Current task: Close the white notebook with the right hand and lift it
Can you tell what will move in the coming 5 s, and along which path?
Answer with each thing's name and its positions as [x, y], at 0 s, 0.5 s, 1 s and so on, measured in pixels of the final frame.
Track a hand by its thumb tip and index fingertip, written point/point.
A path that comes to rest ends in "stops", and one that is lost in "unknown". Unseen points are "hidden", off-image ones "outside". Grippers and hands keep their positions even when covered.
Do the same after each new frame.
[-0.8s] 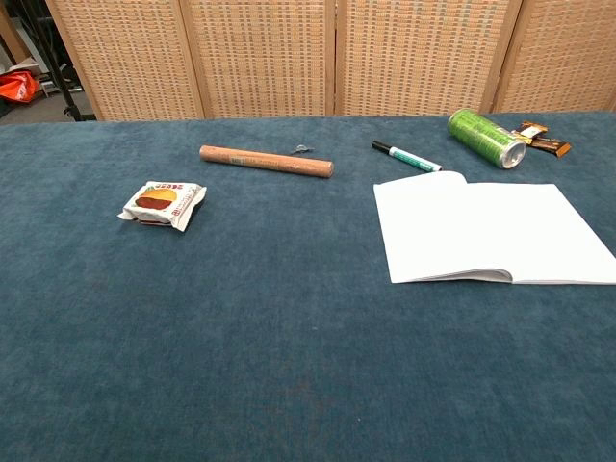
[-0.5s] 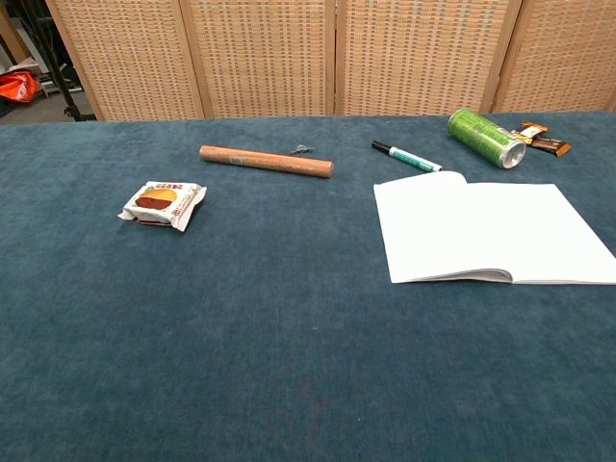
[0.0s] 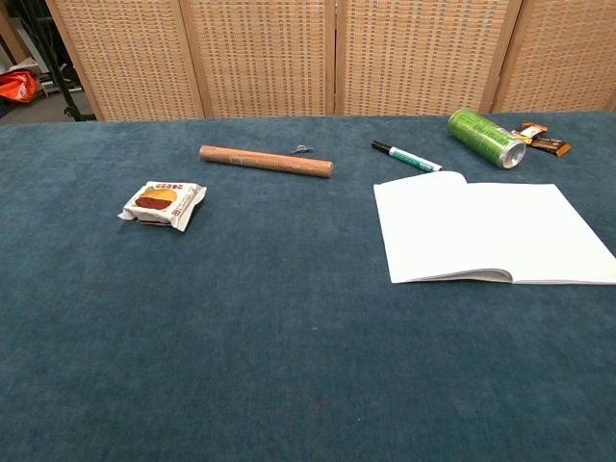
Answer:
white notebook with yellow stripe: [491, 230] [491, 230] [491, 230] [491, 230] [491, 230] [491, 222] [493, 215] [501, 205] [514, 192] [535, 194] [548, 213]
right five-fingered robot hand: outside [533, 274]/[459, 173] [492, 287]/[422, 199] [475, 291]/[403, 208] [468, 289]/[405, 213] [455, 260]/[417, 215] [452, 232]/[429, 212] [477, 201]/[453, 191] [519, 176]/[505, 161] [554, 170]/[565, 148] outside

